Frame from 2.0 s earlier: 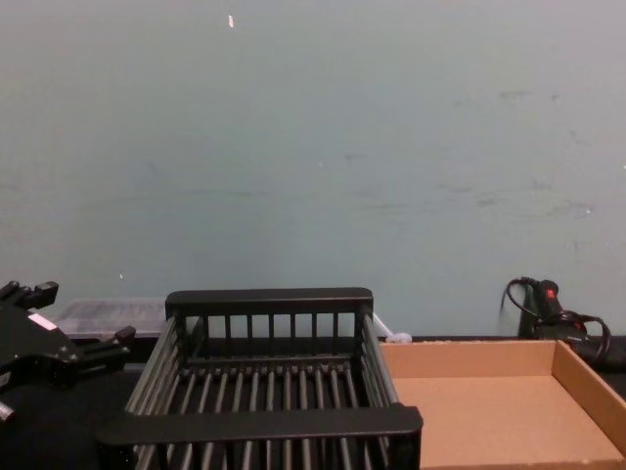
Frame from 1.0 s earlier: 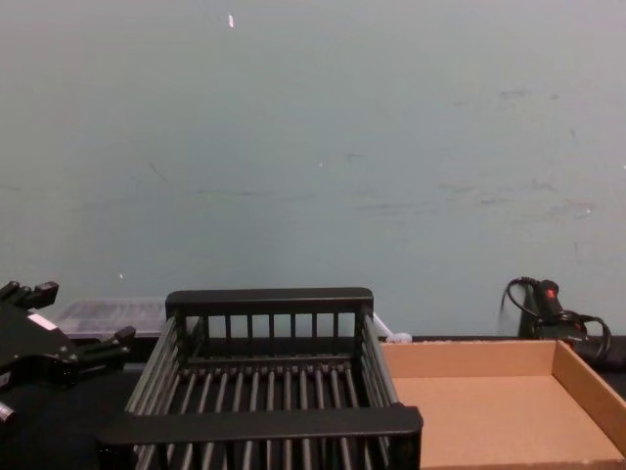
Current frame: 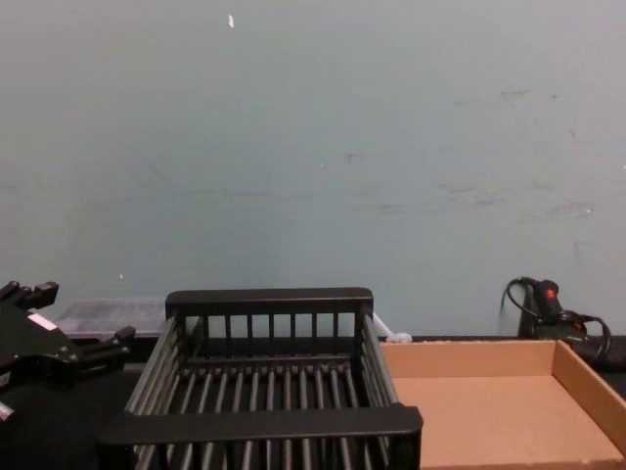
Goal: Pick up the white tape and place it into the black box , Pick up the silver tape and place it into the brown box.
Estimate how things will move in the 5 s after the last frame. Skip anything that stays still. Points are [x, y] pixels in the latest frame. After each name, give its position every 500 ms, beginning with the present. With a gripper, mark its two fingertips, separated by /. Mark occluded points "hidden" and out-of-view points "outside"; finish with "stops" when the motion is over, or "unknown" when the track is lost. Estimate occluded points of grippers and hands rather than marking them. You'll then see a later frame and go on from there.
silver tape roll: hidden hidden hidden hidden hidden hidden hidden [624, 410] [614, 393] [589, 380] [561, 374]
right gripper: outside outside outside outside outside outside outside outside outside [597, 361]/[608, 351] [568, 355]/[580, 345]

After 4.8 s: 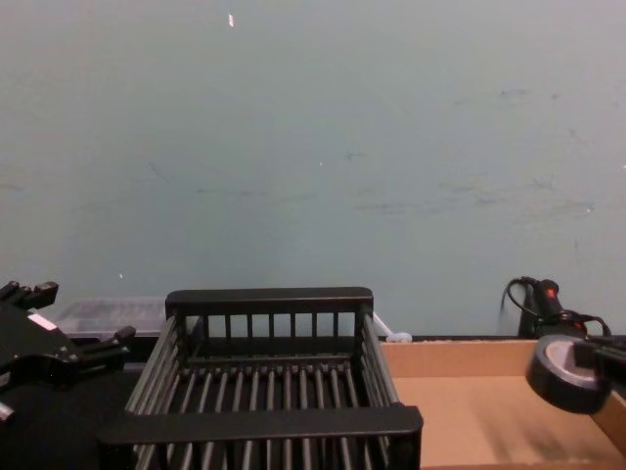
silver tape roll: [569, 374] [549, 373] [529, 372] [525, 371] [522, 412] [521, 422] stops
right gripper: [576, 355]/[588, 346] [555, 355]/[567, 345] [533, 355]/[547, 345] [529, 354]/[543, 344] [518, 357]/[551, 342] [509, 359]/[563, 339] [507, 360]/[568, 337] [518, 364]/[578, 339] [536, 388]/[589, 352] [546, 425]/[588, 373] [560, 427]/[606, 407]

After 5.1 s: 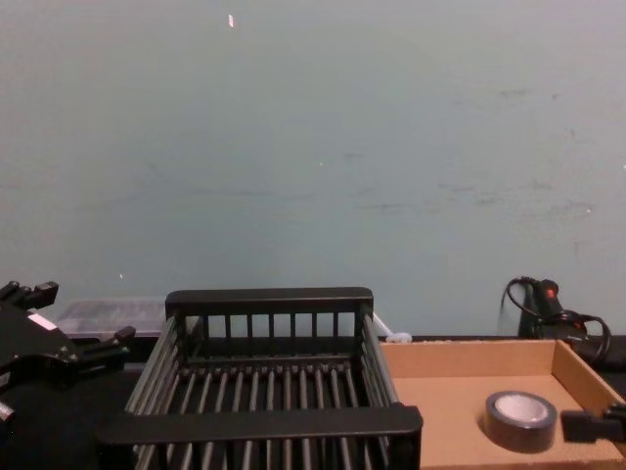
right gripper: [563, 426]/[610, 414] [523, 459]/[567, 441] [487, 468]/[527, 464] [455, 468]/[494, 468] [436, 468]/[474, 468] outside outside outside outside outside outside

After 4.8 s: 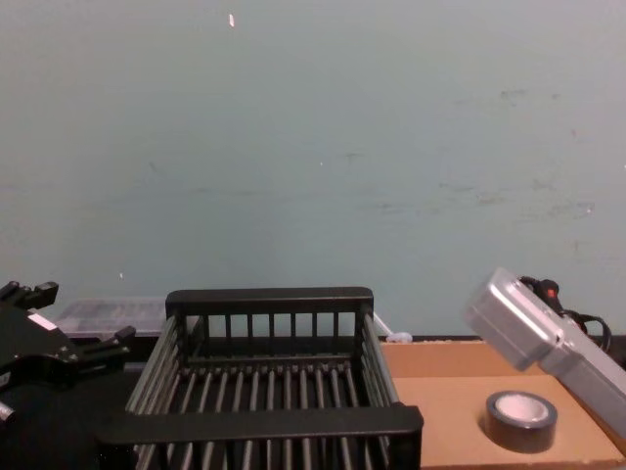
white tape roll: hidden hidden hidden hidden hidden hidden hidden [389, 468] [399, 436] [402, 384] [387, 353]
right gripper: outside outside outside outside outside outside outside [393, 439]/[405, 423] [404, 400]/[415, 386] [410, 349]/[421, 336] [398, 322]/[409, 312]

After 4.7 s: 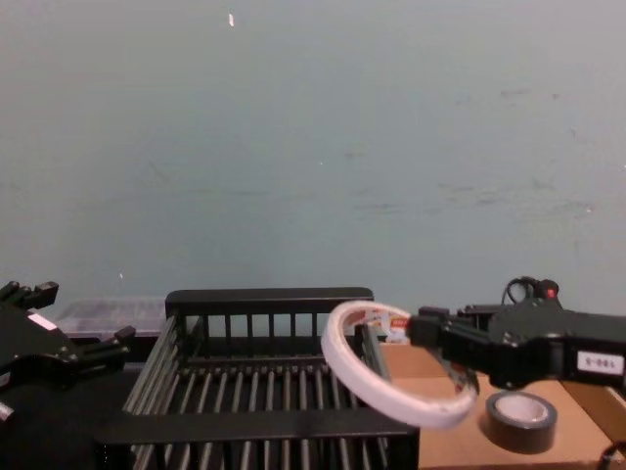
white tape roll: [400, 364] [378, 345] [356, 327] [330, 313] [300, 311] [288, 316] [286, 319] [284, 360] [283, 423] stops
right gripper: [410, 331]/[421, 319] [390, 316]/[401, 306] [370, 302]/[381, 294] [345, 291]/[356, 285] [317, 290]/[327, 283] [303, 295]/[313, 288] [300, 297]/[310, 291] [298, 298]/[312, 289] [289, 303]/[319, 286] [285, 305]/[331, 282] [293, 300]/[345, 276]

